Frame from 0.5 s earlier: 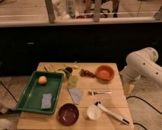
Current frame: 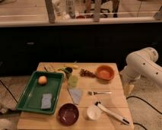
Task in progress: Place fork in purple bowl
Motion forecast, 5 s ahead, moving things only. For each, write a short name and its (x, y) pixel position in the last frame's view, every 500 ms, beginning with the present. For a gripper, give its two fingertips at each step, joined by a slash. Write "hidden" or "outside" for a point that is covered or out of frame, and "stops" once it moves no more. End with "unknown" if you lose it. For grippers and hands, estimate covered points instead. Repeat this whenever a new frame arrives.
robot's right gripper: (126, 95)/(122, 76) (126, 95)/(122, 76) (126, 95)/(122, 76) (123, 97)/(120, 79) (120, 98)/(119, 80) (118, 99)/(117, 81) (114, 100)/(115, 82) (112, 101)/(114, 83) (109, 101)/(112, 84) (107, 101)/(112, 85) (106, 101)/(111, 86)

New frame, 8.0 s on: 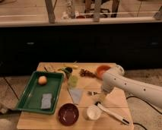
robot's right gripper: (101, 100)/(106, 89) (102, 96)/(103, 93) (100, 96)/(101, 91) (99, 100)/(99, 85) (100, 101)/(98, 86) (100, 101)/(98, 87) (100, 99)/(98, 89) (100, 100)/(98, 89) (99, 98)/(98, 91) (99, 95)/(99, 94) (99, 95)/(99, 94)

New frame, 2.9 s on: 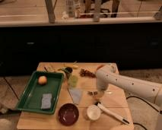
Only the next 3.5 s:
robot's right gripper: (100, 99)/(98, 89) (100, 100)/(98, 89) (100, 100)/(98, 90) (99, 95)/(99, 94) (99, 95)/(99, 94) (99, 96)/(99, 95) (100, 94)/(100, 93) (99, 95)/(98, 94)

